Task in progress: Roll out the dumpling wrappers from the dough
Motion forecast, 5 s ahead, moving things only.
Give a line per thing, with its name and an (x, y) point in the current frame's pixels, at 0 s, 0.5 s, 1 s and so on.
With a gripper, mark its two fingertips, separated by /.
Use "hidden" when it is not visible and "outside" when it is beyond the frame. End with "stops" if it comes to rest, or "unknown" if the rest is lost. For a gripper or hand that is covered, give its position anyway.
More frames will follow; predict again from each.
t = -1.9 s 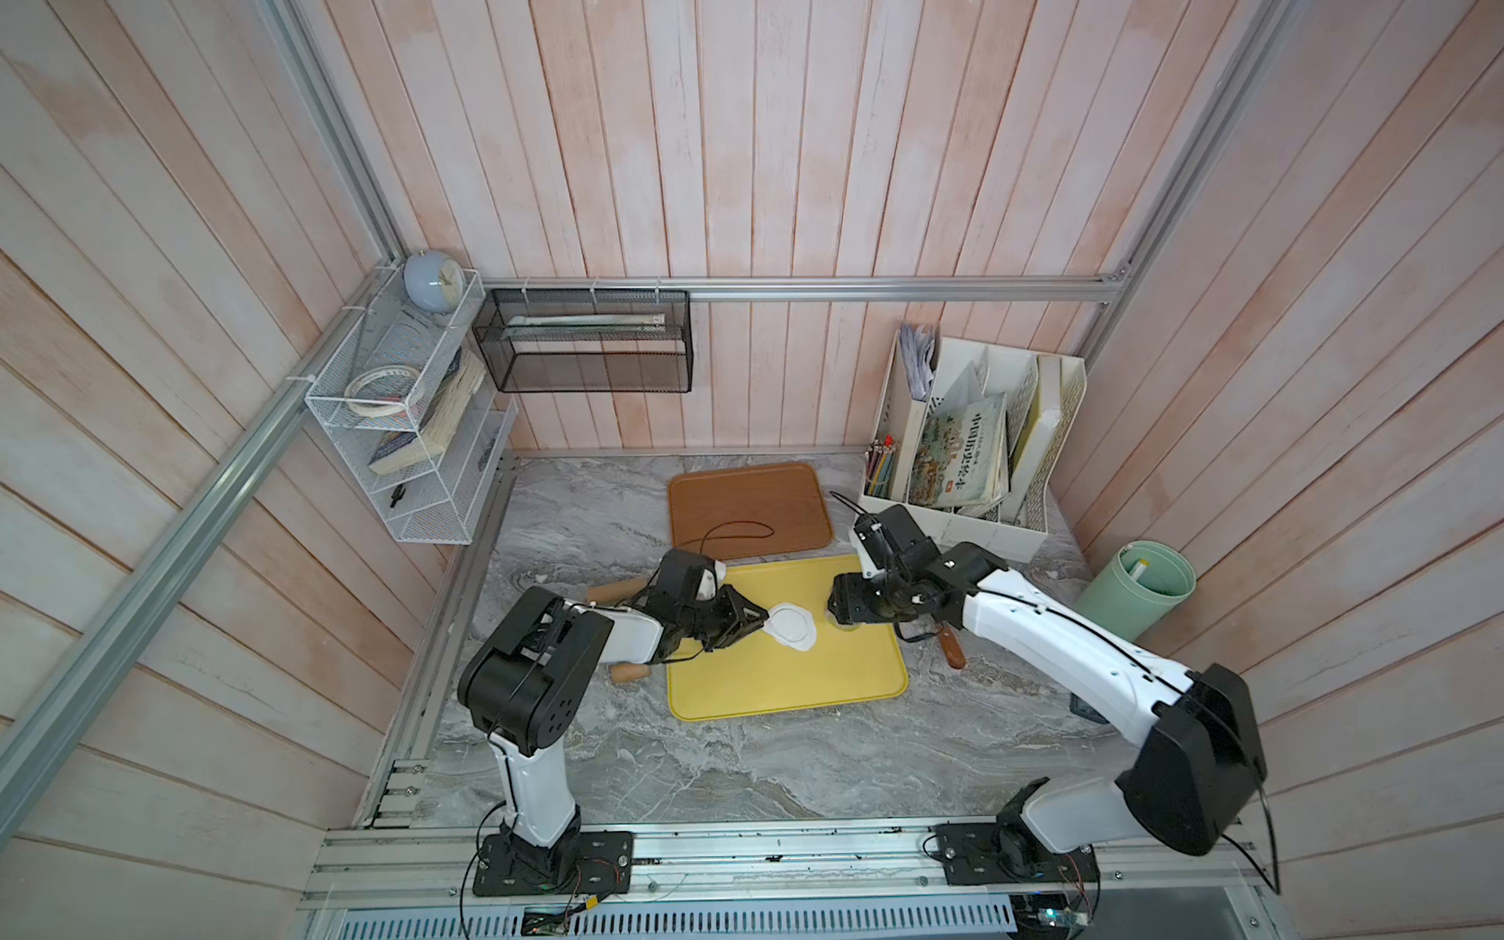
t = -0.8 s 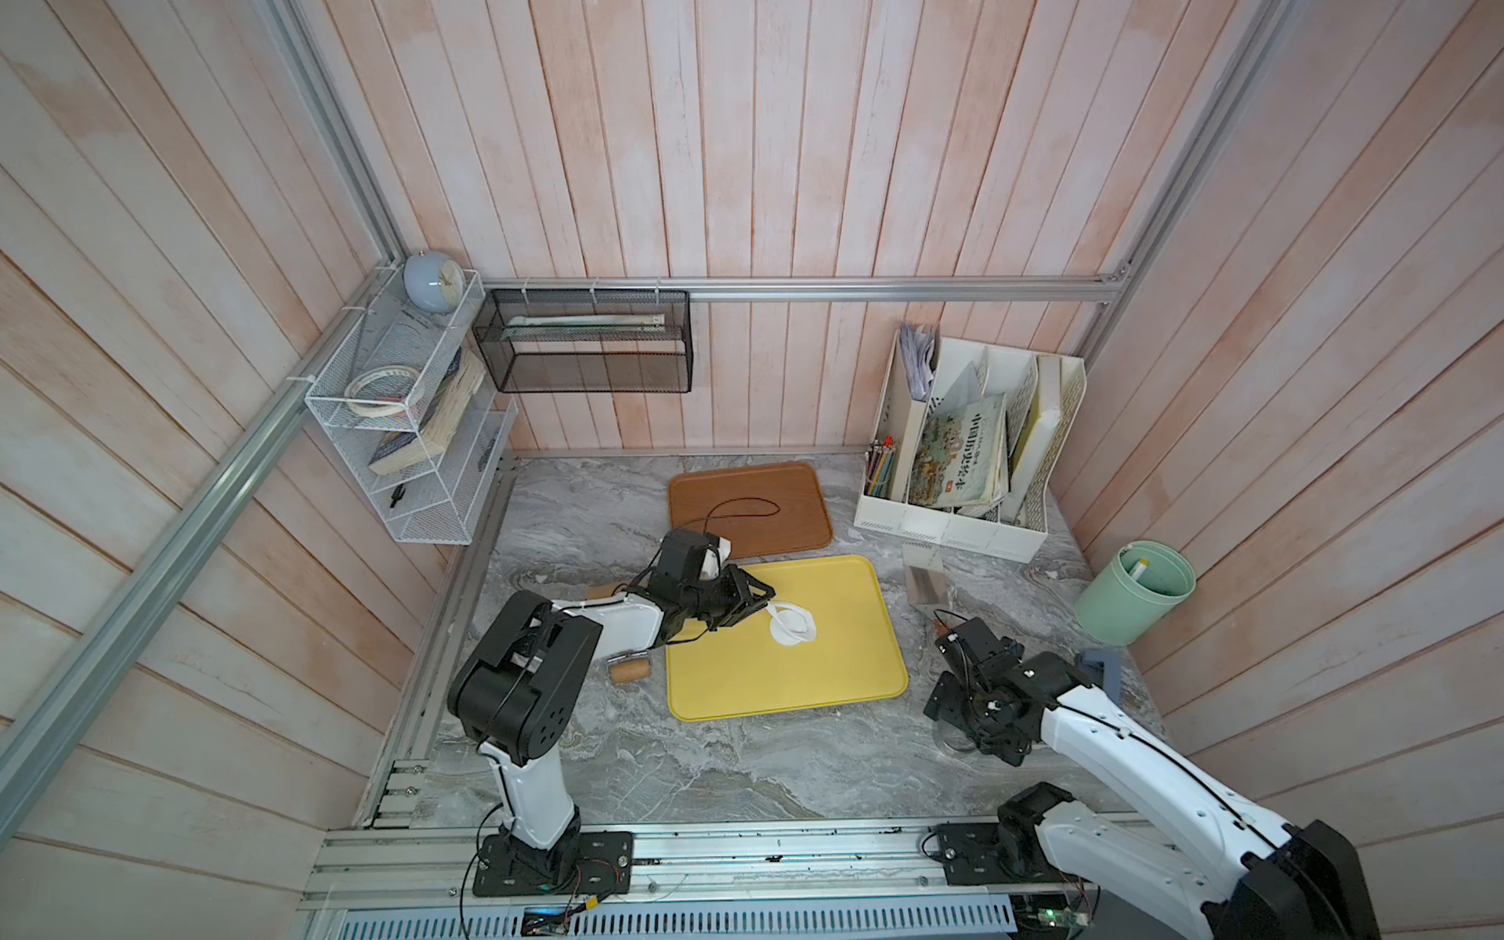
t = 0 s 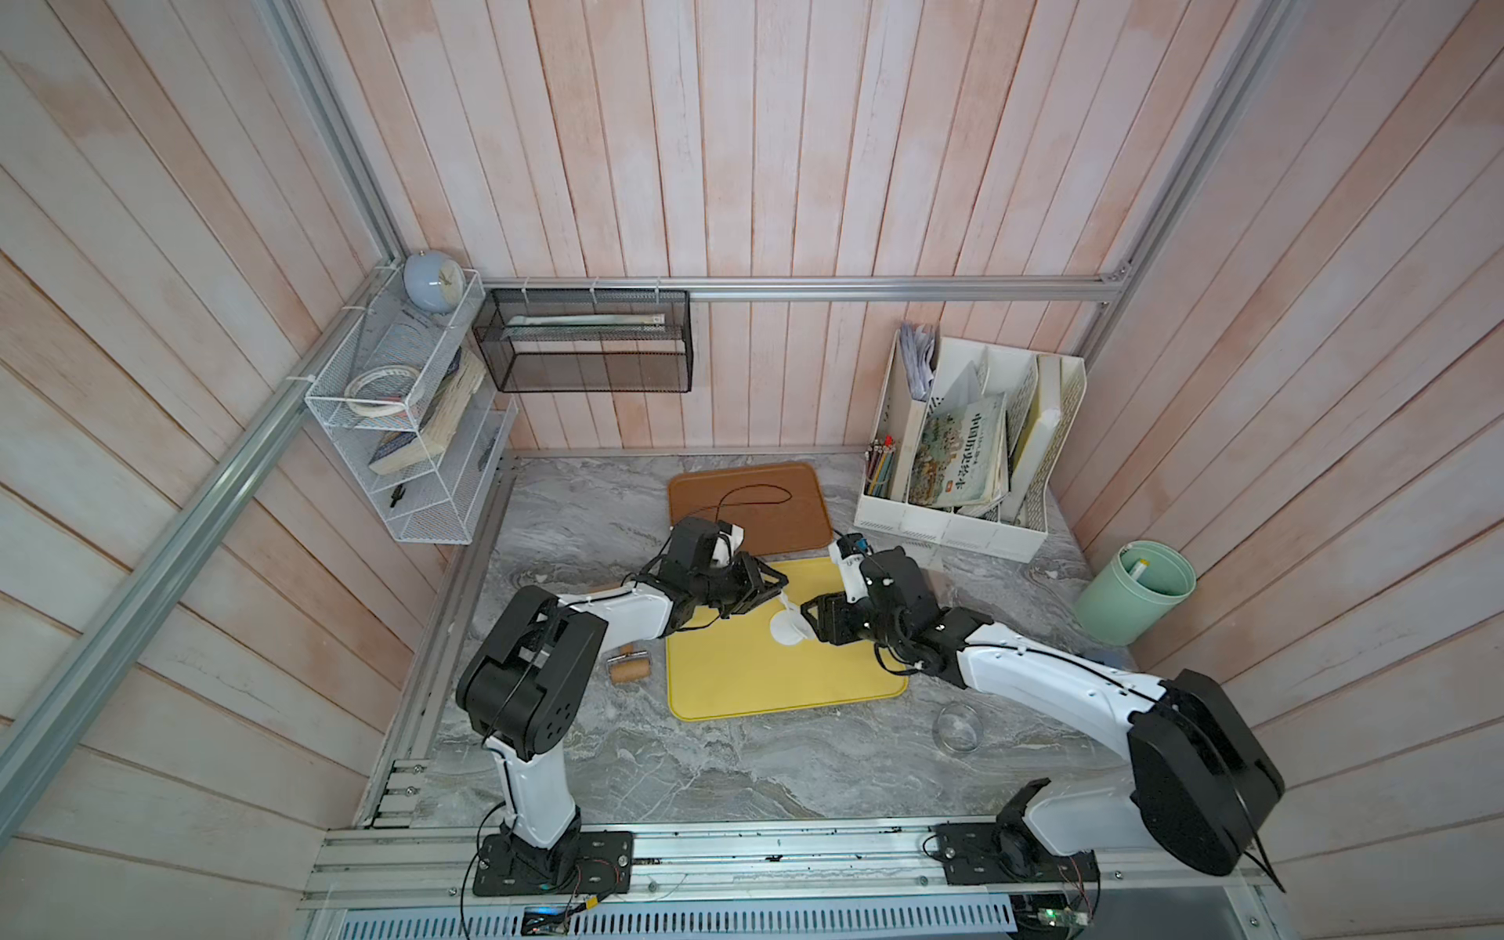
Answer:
white dough scrap strip: (794, 616) (794, 616) (796, 614) (806, 604) (822, 603) (838, 604) (851, 604) (846, 580) (825, 578) stops
robot's left gripper: (779, 588)/(787, 581) (780, 590)/(788, 582) (781, 594)/(789, 587) (772, 594)/(785, 583) (744, 623)/(749, 620) (739, 624)/(743, 621) (741, 622)/(746, 619) (742, 622)/(747, 618) (742, 622)/(748, 617) (778, 547)/(778, 547) (825, 568)/(826, 568)
robot's right gripper: (804, 608)/(832, 602) (781, 611)/(808, 601) (777, 605)/(796, 598) (811, 583)/(814, 582) (848, 578)/(849, 578) (870, 581)/(871, 581) (880, 570)/(881, 570) (850, 538)/(852, 538) (827, 571)/(864, 572) stops

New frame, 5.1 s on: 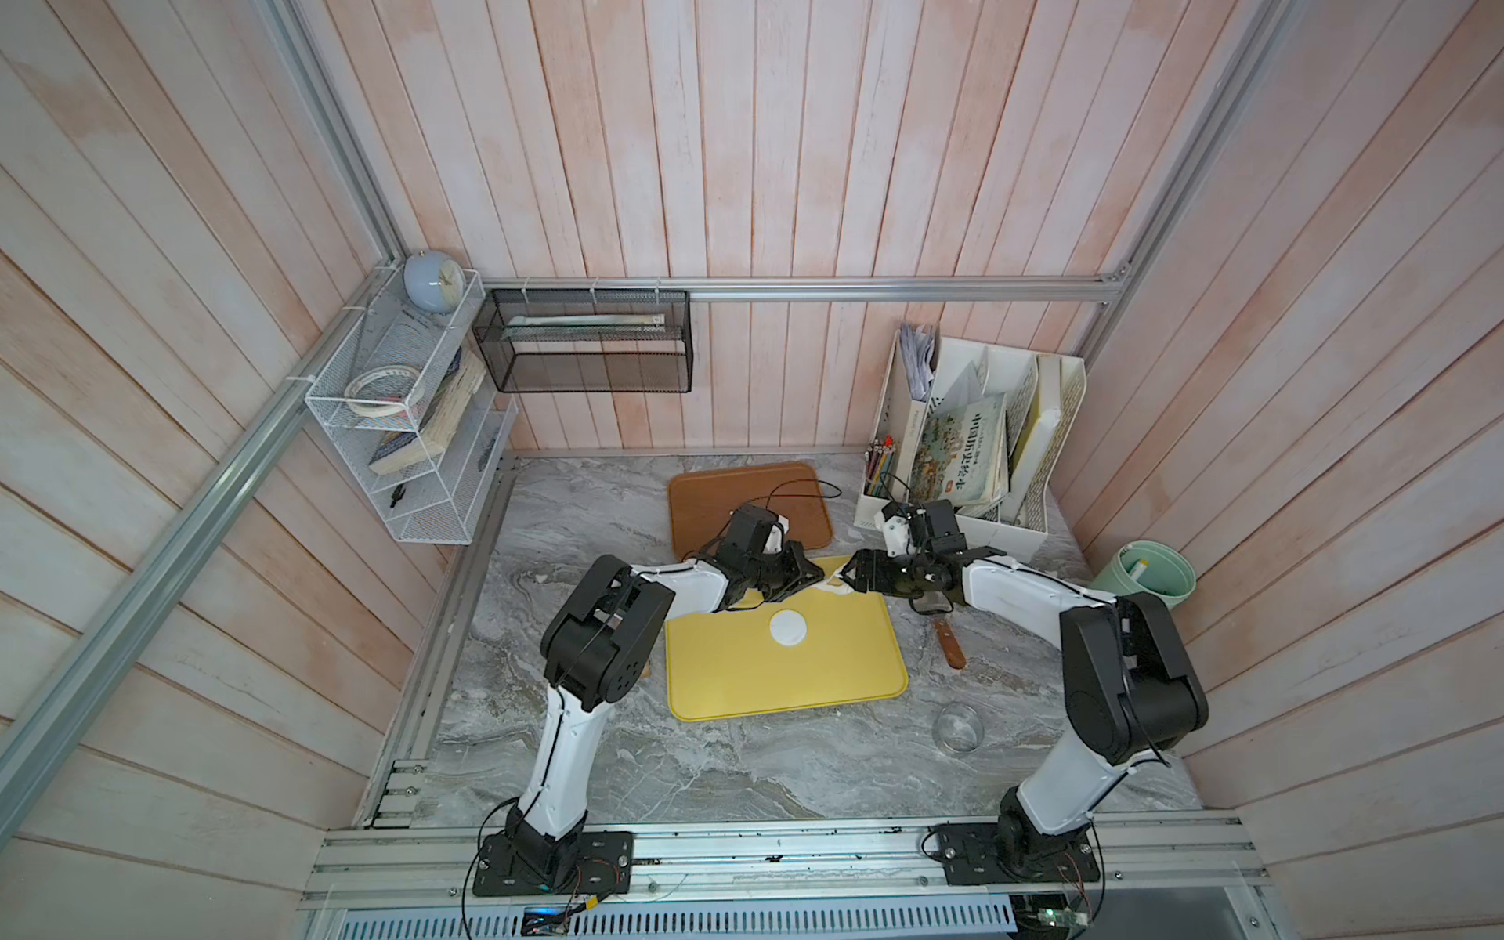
robot's left gripper: (822, 573)/(822, 573) (818, 583)/(818, 583) (818, 581)/(818, 581) (818, 574)/(820, 572) (824, 543)/(833, 537) (823, 552)/(832, 544) (821, 549)/(830, 541) (804, 548)/(814, 539) (831, 535)/(838, 529) stops
robot's right gripper: (841, 574)/(874, 579) (863, 577)/(894, 588) (872, 564)/(901, 578) (871, 549)/(898, 564) (847, 573)/(869, 578) (824, 561)/(842, 564) (831, 575)/(844, 578) (851, 559)/(867, 564) (852, 557)/(880, 554) (837, 540)/(860, 526) (834, 548)/(849, 539)

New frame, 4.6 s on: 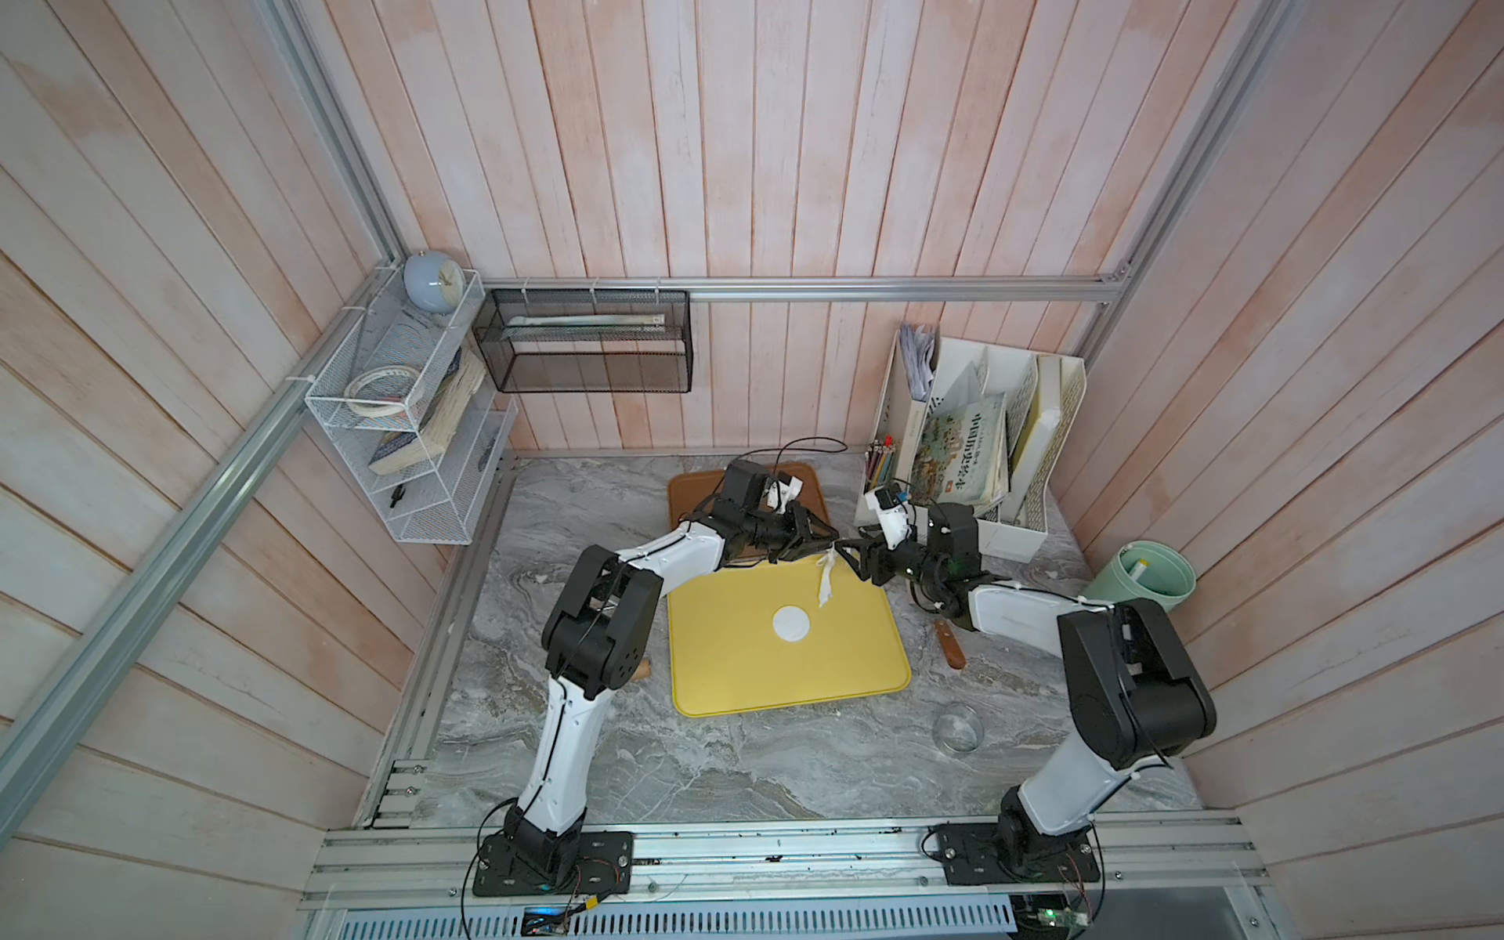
white dough scrap strip: (827, 573) (829, 570) (831, 567) (834, 570) (843, 572) (850, 566) (847, 573) (840, 569) (822, 561) (804, 552) (741, 596)
robot's left gripper: (832, 542)/(839, 535) (837, 538)/(844, 532) (824, 559)/(832, 552) (839, 543)/(839, 543) (846, 573)/(846, 573) (806, 563)/(807, 562) (810, 545)/(825, 556) (838, 551)/(861, 573) (845, 541)/(861, 552) (805, 551)/(805, 551) (719, 597)/(742, 595)
robot's right gripper: (835, 545)/(856, 532) (837, 545)/(853, 538) (846, 557)/(873, 553) (844, 580)/(876, 579) (857, 550)/(889, 552) (853, 538)/(886, 543) (846, 548)/(872, 563) (846, 545)/(872, 563) (844, 535)/(868, 552) (823, 540)/(847, 554) (822, 537)/(847, 550)

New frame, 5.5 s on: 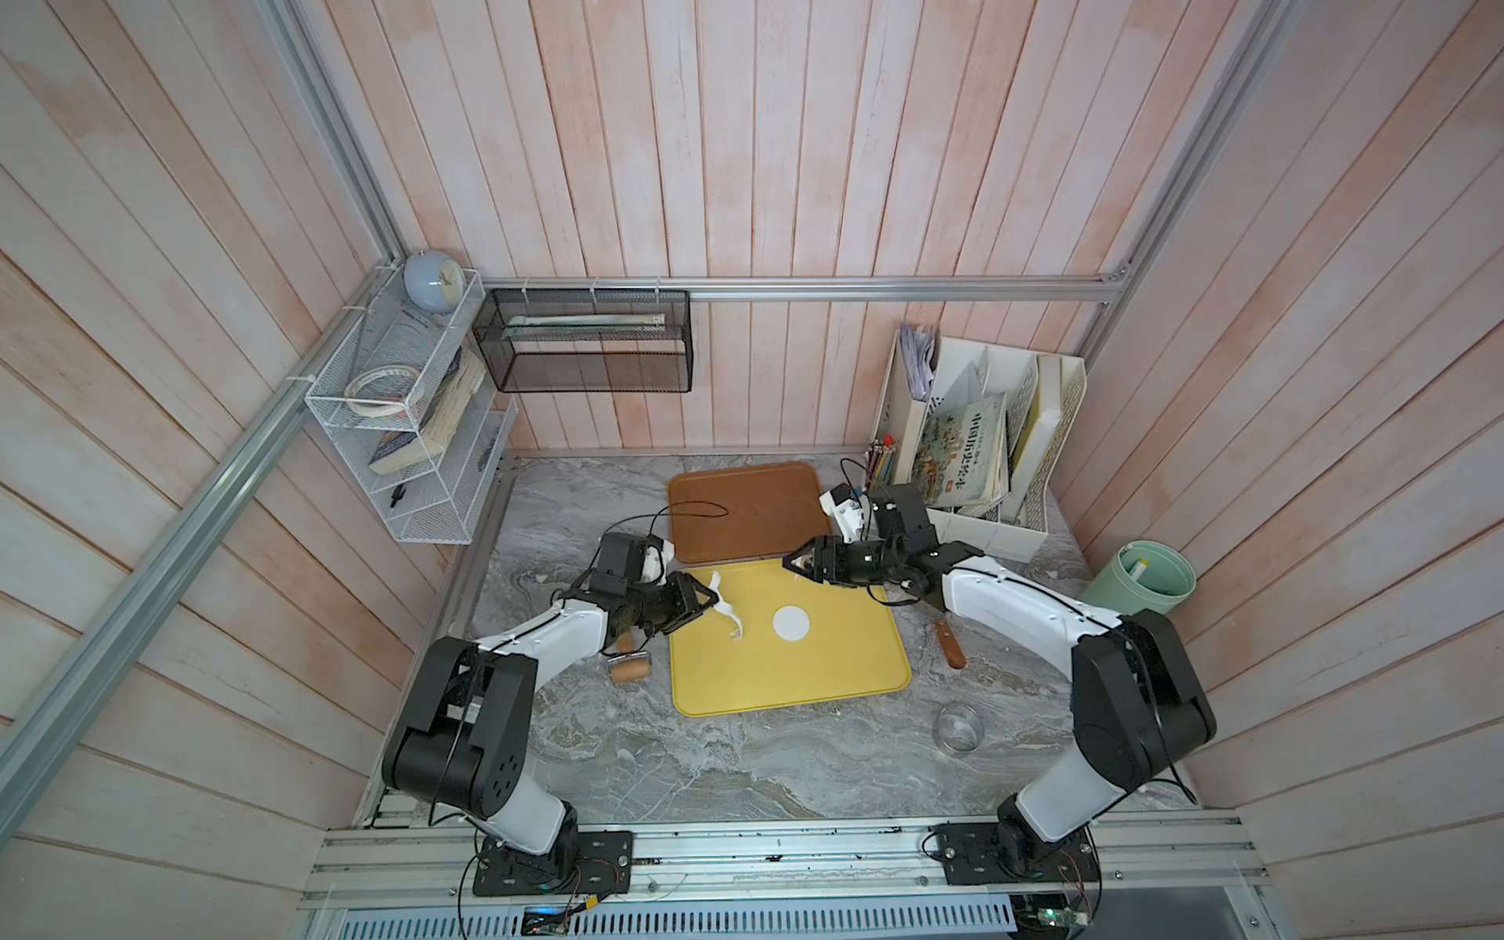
white dough scrap strip: (726, 606) (726, 610) (726, 611) (723, 615) (716, 619) (715, 622) (707, 619) (709, 624) (715, 632) (720, 640) (712, 630)
metal spatula with wooden handle: (935, 611) (935, 611) (935, 611) (896, 580) (805, 552) (767, 595) (780, 587) (785, 591) (779, 610) (772, 628) (776, 645)
robot's right gripper: (785, 562)/(804, 566) (917, 574)/(959, 591) (917, 633)/(946, 640) (908, 597)/(922, 598) (801, 599)/(812, 592) (782, 643)/(791, 633) (807, 634)/(817, 626) (859, 656)/(873, 651) (847, 659)/(861, 655) (787, 671)/(799, 665) (793, 696)/(805, 690)

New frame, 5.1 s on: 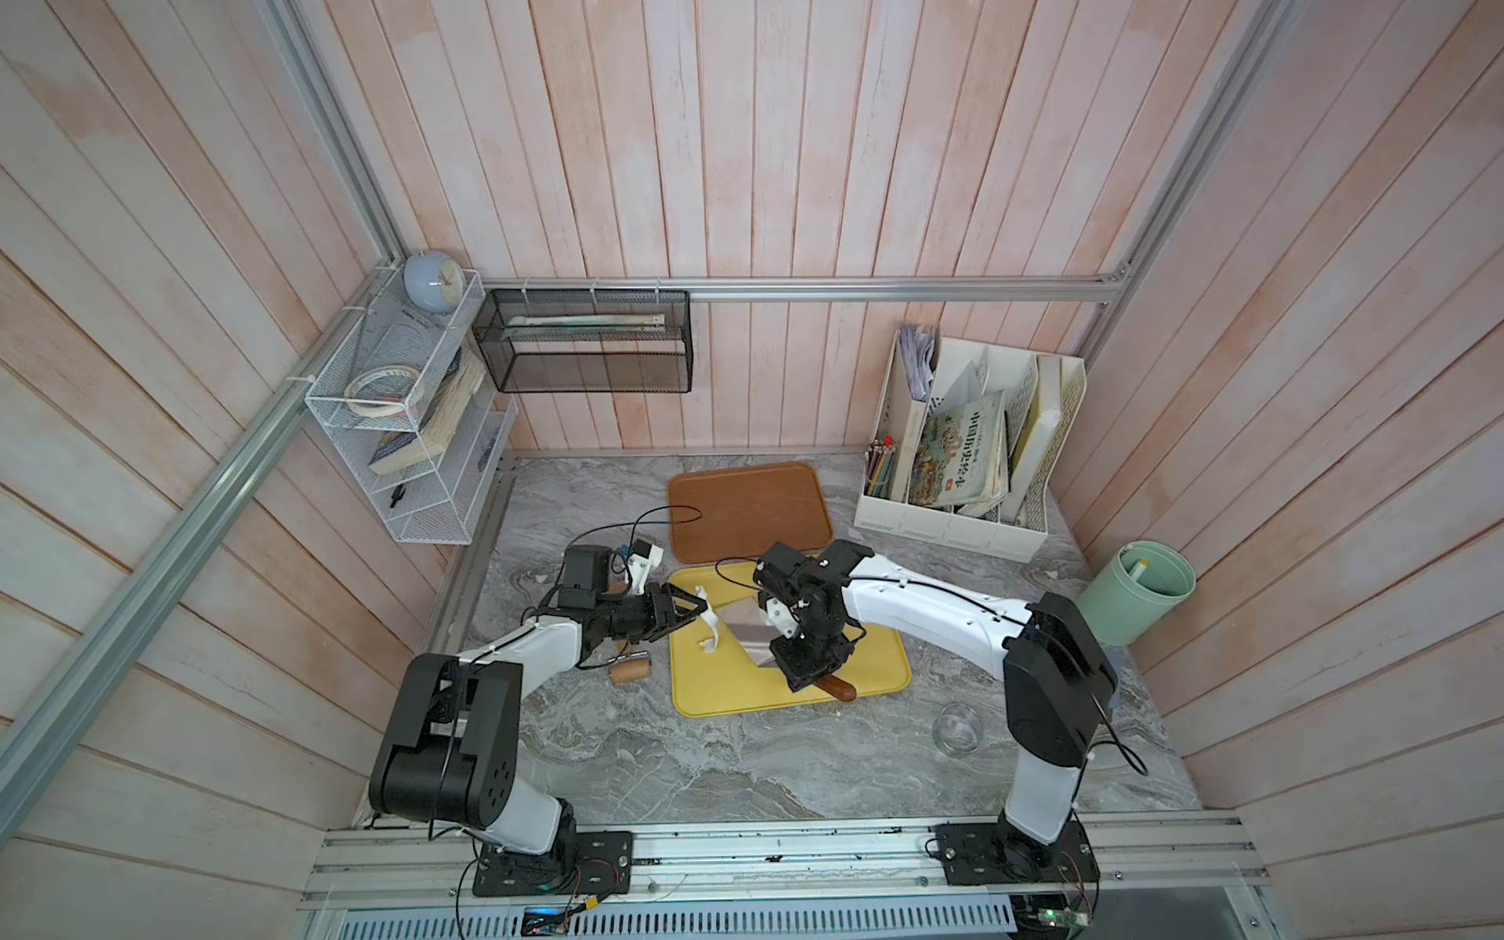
robot's left gripper: (694, 614)/(706, 606) (685, 620)/(697, 609) (687, 619)/(698, 607) (687, 624)/(698, 610) (686, 627)/(697, 612) (684, 631)/(696, 616) (684, 632)/(696, 617) (685, 628)/(697, 614) (688, 630)/(700, 617) (688, 662)/(700, 646) (685, 658)/(697, 643)
robot's right gripper: (792, 687)/(804, 681) (779, 688)/(792, 682) (781, 711)/(793, 705) (788, 697)/(800, 691) (774, 708)/(786, 700) (775, 709)/(787, 702) (776, 709)/(787, 702) (781, 714)/(793, 706) (772, 702)/(784, 694) (786, 676)/(798, 671) (761, 683)/(772, 678)

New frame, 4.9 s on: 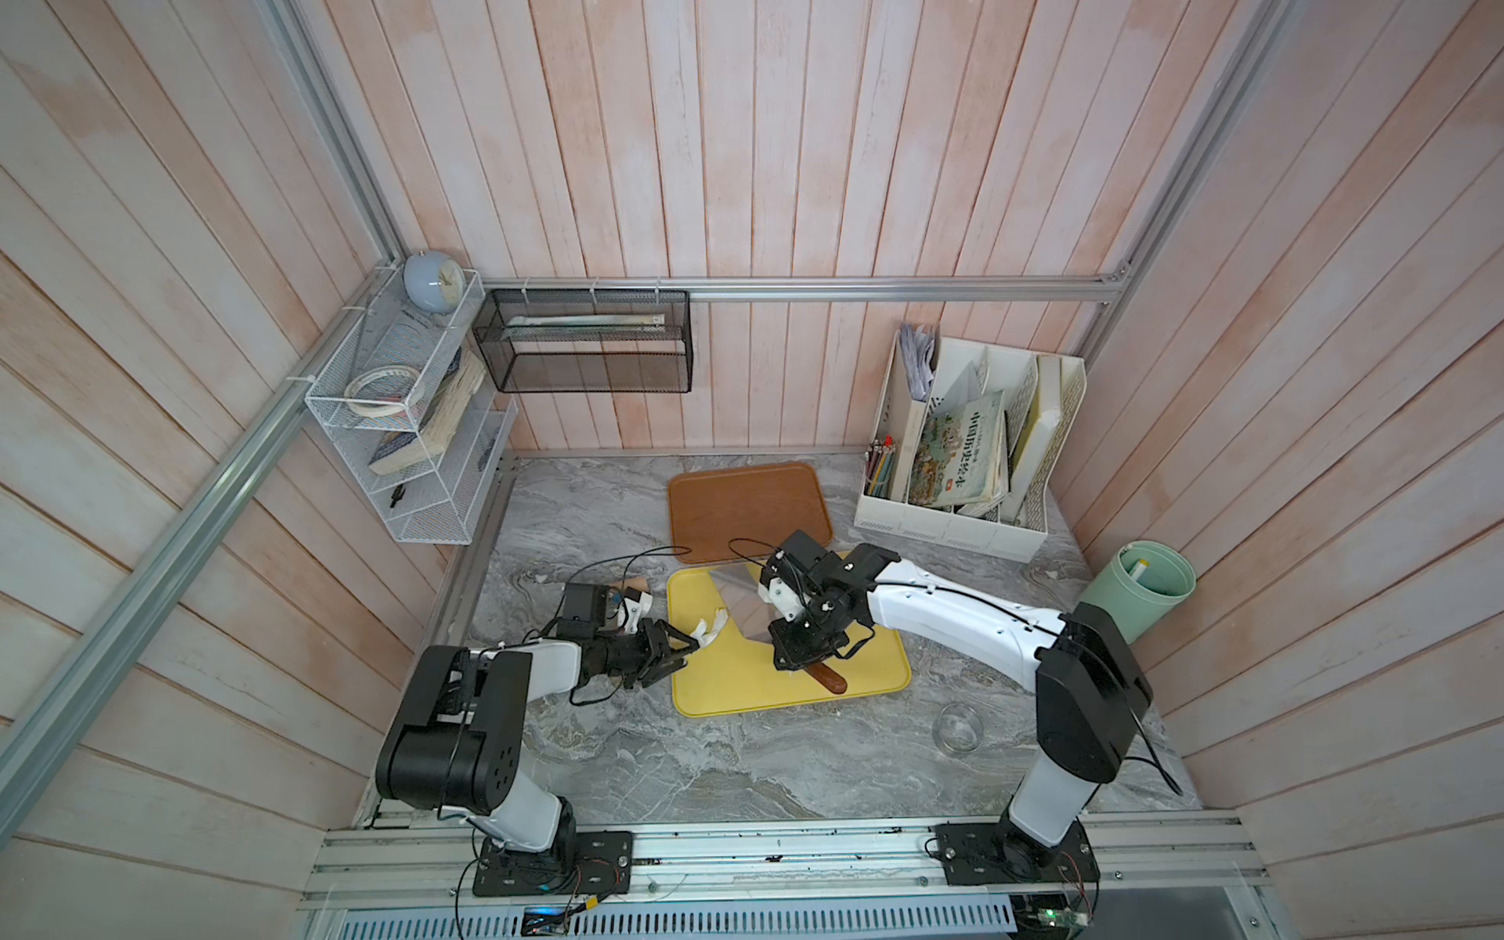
metal spatula with wooden handle: (766, 620) (724, 670) (739, 672) (740, 658) (745, 674) (750, 687) (752, 666) (797, 621) (872, 661) (858, 679) (844, 681)
robot's left gripper: (685, 661)/(698, 646) (685, 657)/(697, 642) (683, 657)/(696, 643) (684, 654)/(696, 642) (684, 654)/(696, 641) (679, 645)/(692, 632) (689, 624)/(689, 624) (674, 608)/(684, 601) (662, 584)/(673, 577) (669, 589)/(680, 582) (673, 595)/(682, 588)
robot's right gripper: (776, 666)/(788, 661) (734, 716)/(743, 712) (760, 722)/(769, 723) (740, 676)/(748, 678) (736, 717)/(742, 723) (739, 731)/(745, 738) (735, 693)/(741, 697) (800, 647)/(811, 647) (882, 711)/(897, 708) (875, 727)/(889, 721) (864, 728)/(878, 721)

